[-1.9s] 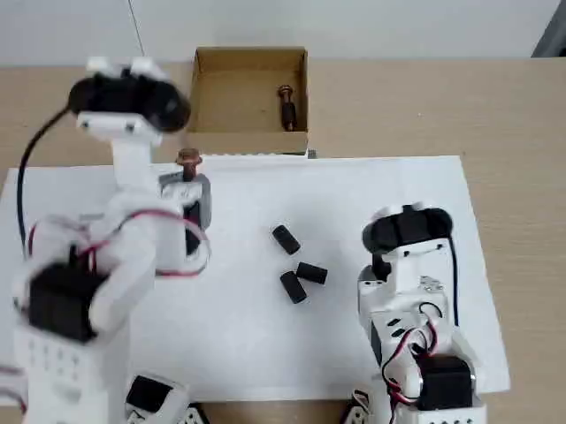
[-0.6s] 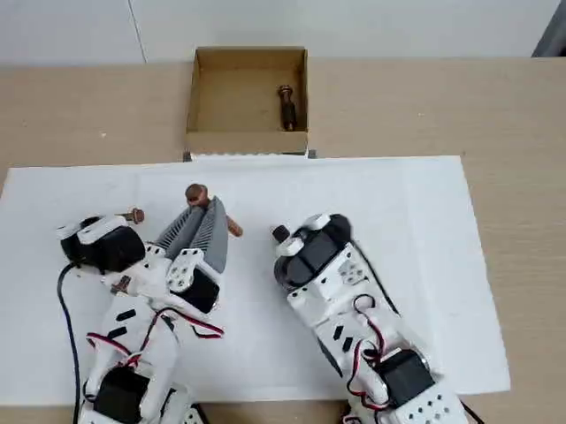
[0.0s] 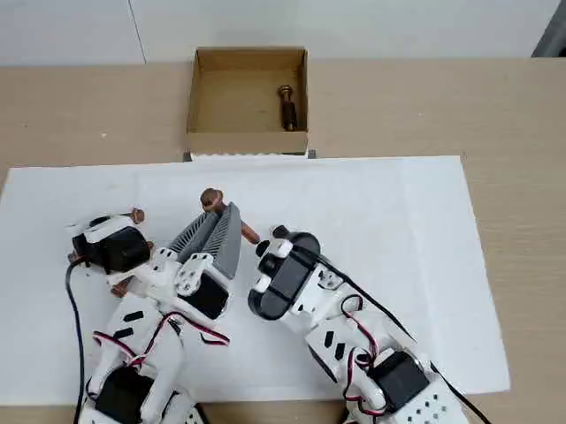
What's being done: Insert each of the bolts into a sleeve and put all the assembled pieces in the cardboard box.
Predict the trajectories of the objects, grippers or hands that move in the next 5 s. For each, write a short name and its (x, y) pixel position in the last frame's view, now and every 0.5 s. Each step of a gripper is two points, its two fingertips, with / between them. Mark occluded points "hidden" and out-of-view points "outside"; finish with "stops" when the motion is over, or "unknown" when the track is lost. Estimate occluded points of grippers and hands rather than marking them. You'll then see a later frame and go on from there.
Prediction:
copper bolt: (231, 217) (242, 224) (258, 244) (277, 247) hidden hidden (284, 101) hidden hidden hidden hidden
black sleeve: (269, 254) (269, 251) hidden hidden hidden (304, 179) (286, 104) hidden hidden hidden hidden
left gripper: (214, 209)/(232, 204) (227, 215)/(243, 211) (241, 235)/(258, 233) (222, 226)/(262, 228) (179, 220)/(211, 228) (143, 219)/(161, 231) (149, 230)/(164, 239) (152, 235)/(165, 243) stops
right gripper: (264, 263)/(279, 249) (264, 260)/(279, 246) (264, 259)/(280, 245) (273, 256)/(289, 243) (286, 227)/(304, 217) (293, 182)/(313, 174) (275, 107)/(292, 101) (266, 95)/(282, 88) (268, 104)/(286, 97) (269, 114)/(290, 105) (267, 135)/(289, 126)

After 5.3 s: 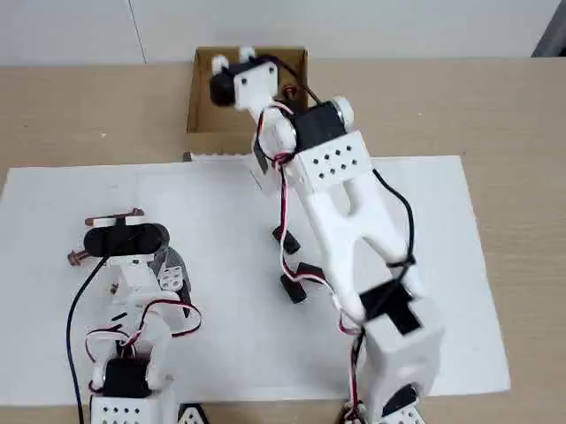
left gripper: (152, 235)/(165, 243) (152, 235)/(165, 243) (152, 235)/(165, 243) (152, 235)/(165, 243) (152, 235)/(165, 243) (152, 235)/(165, 243) (127, 226)/(141, 227) (106, 230)/(121, 230) (76, 221)/(96, 220) (73, 205)/(91, 215) (80, 193)/(96, 216)
right gripper: (264, 168)/(287, 159) (274, 225)/(298, 216) (277, 233)/(297, 224) (280, 241)/(296, 232) (279, 239)/(295, 230) (302, 212)/(319, 204) (378, 235)/(397, 233) (404, 259)/(423, 260) (405, 264)/(425, 265) (403, 264)/(422, 265) (401, 264)/(420, 265)

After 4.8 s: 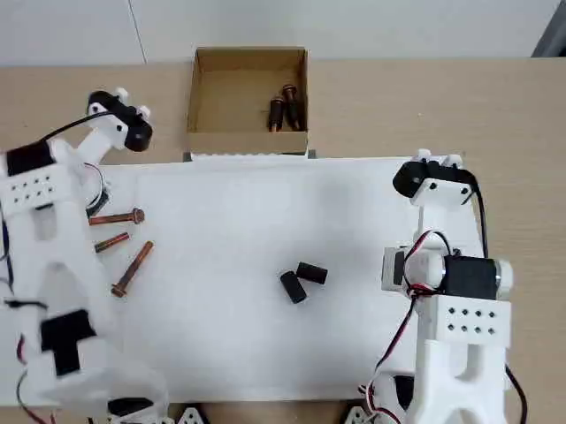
copper bolt: (116, 217) (116, 217) (116, 217) (116, 217) (116, 216) (116, 216) (115, 207) (114, 193) (113, 178) (87, 141) (114, 143)
black sleeve: hidden hidden hidden hidden hidden hidden hidden hidden hidden (409, 247) (399, 240)
left gripper: (75, 194)/(92, 213) (92, 196)/(106, 221) (106, 201)/(116, 225) (112, 205)/(119, 225) (113, 207)/(119, 224) (115, 209)/(119, 222) (115, 202)/(119, 213) (115, 187)/(119, 199) (114, 173)/(119, 185) (87, 135)/(95, 145) (111, 138)/(123, 144)
right gripper: (401, 264)/(420, 265) (401, 264)/(420, 265) (401, 261)/(420, 262) (401, 259)/(420, 260) (401, 259)/(420, 260) (401, 259)/(420, 260) (401, 259)/(420, 260) (401, 259)/(420, 260) (401, 259)/(420, 260) (401, 251)/(420, 252) (389, 244)/(409, 243)

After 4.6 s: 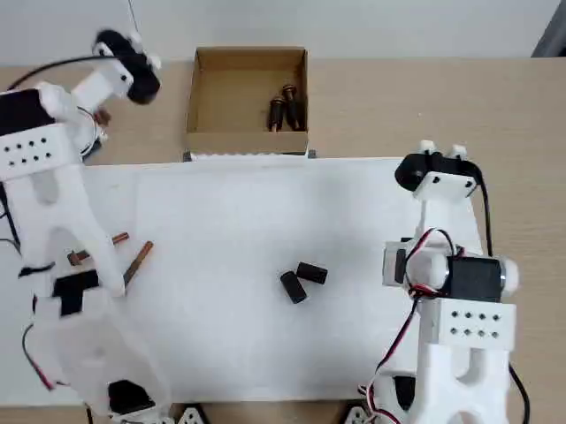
copper bolt: (82, 133) (122, 145) (161, 156) (177, 172) (176, 190) (184, 203) (201, 209) (207, 211) (230, 223) (245, 234) (253, 245)
black sleeve: (409, 247) (396, 238) (382, 228) hidden hidden hidden (259, 251) (264, 263) (274, 256) (276, 257) hidden
left gripper: (81, 127)/(90, 137) (118, 141)/(131, 146) (154, 155)/(171, 155) (167, 171)/(186, 167) (165, 189)/(183, 180) (172, 201)/(190, 190) (190, 205)/(207, 196) (195, 206)/(214, 198) (218, 216)/(237, 209) (233, 224)/(252, 219) (241, 233)/(260, 228)
right gripper: (401, 250)/(420, 251) (386, 242)/(406, 241) (372, 234)/(393, 230) (338, 237)/(358, 230) (292, 247)/(308, 236) (260, 255)/(275, 241) (255, 260)/(270, 245) (257, 271)/(273, 254) (266, 264)/(283, 246) stops

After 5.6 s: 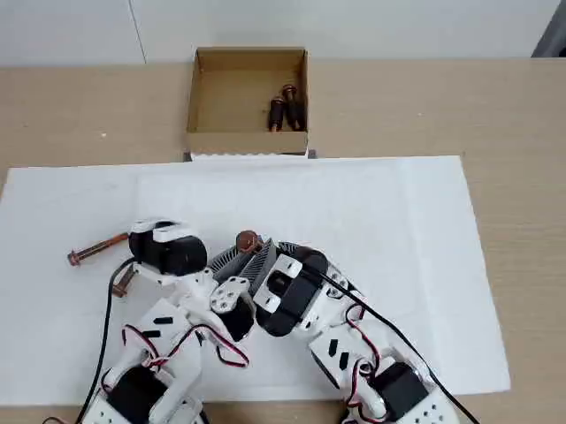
copper bolt: (264, 257) (272, 262) hidden hidden hidden (320, 157) hidden hidden hidden hidden (264, 107)
black sleeve: hidden hidden (268, 256) (279, 236) (298, 201) (316, 167) hidden hidden hidden hidden (264, 109)
left gripper: (250, 244)/(271, 239) (248, 243)/(281, 248) (240, 233)/(278, 243) (221, 229)/(254, 238) (196, 234)/(220, 240) (170, 238)/(185, 242) (165, 238)/(179, 242) stops
right gripper: (268, 265)/(284, 246) (268, 266)/(284, 247) (266, 265)/(282, 247) (274, 243)/(291, 227) (289, 206)/(309, 194) (304, 169)/(326, 162) (283, 134)/(302, 126) (254, 100)/(268, 90) (248, 112)/(269, 96) (245, 102)/(268, 87) (285, 105)/(310, 96)

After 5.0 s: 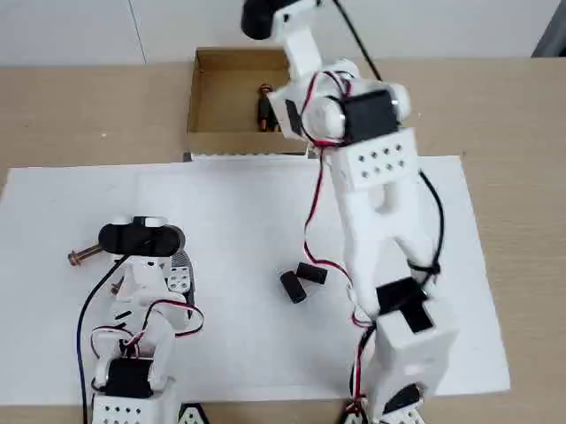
black sleeve: (311, 273) (311, 273) (311, 273) (311, 273) (311, 273) hidden hidden hidden hidden hidden (388, 224)
left gripper: (165, 238)/(179, 242) (165, 238)/(179, 242) (165, 238)/(179, 242) (165, 238)/(179, 242) (165, 238)/(179, 242) (165, 238)/(179, 242) (165, 238)/(179, 242) (165, 238)/(179, 242) (165, 238)/(179, 242) (165, 238)/(179, 242) (148, 247)/(162, 251)
right gripper: (285, 105)/(310, 96) (317, 163)/(344, 154) (327, 236)/(353, 225) (319, 274)/(342, 259) (311, 283)/(331, 262) (308, 286)/(323, 263) (307, 284)/(317, 263) (309, 269)/(319, 253) (311, 246)/(326, 235) (314, 224)/(332, 217) (379, 230)/(400, 225)

